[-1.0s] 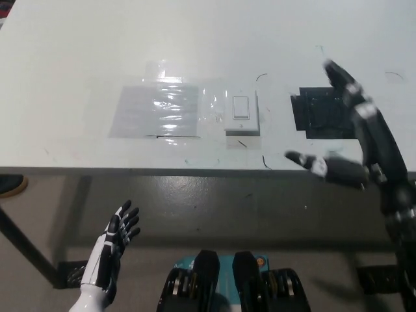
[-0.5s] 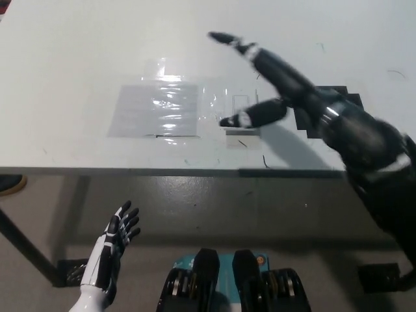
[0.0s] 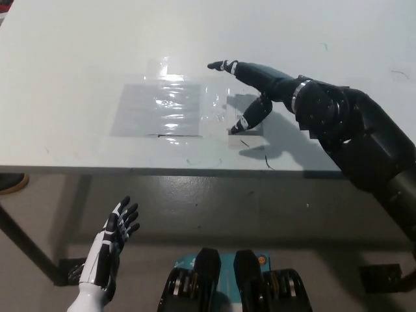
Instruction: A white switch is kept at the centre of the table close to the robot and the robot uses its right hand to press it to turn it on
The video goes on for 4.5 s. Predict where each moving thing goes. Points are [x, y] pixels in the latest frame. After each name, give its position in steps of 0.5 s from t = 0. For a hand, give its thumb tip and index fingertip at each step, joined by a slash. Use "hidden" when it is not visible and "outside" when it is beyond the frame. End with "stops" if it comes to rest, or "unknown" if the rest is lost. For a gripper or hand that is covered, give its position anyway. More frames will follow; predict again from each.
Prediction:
left robot hand: [113, 214]/[127, 198] [113, 214]/[127, 196] [113, 213]/[127, 195] [113, 212]/[127, 195] [113, 211]/[127, 193] [114, 209]/[128, 191] [114, 208]/[128, 191] [114, 205]/[129, 187] [114, 209]/[129, 192] [115, 208]/[130, 190]
right robot hand: [231, 132]/[209, 66] [240, 145]/[213, 83] [245, 157]/[217, 98] [251, 164]/[223, 107] [257, 168]/[228, 113] [250, 162]/[222, 105] [259, 117]/[244, 24] [312, 247]/[326, 150] [294, 258]/[327, 196] [296, 255]/[330, 197]

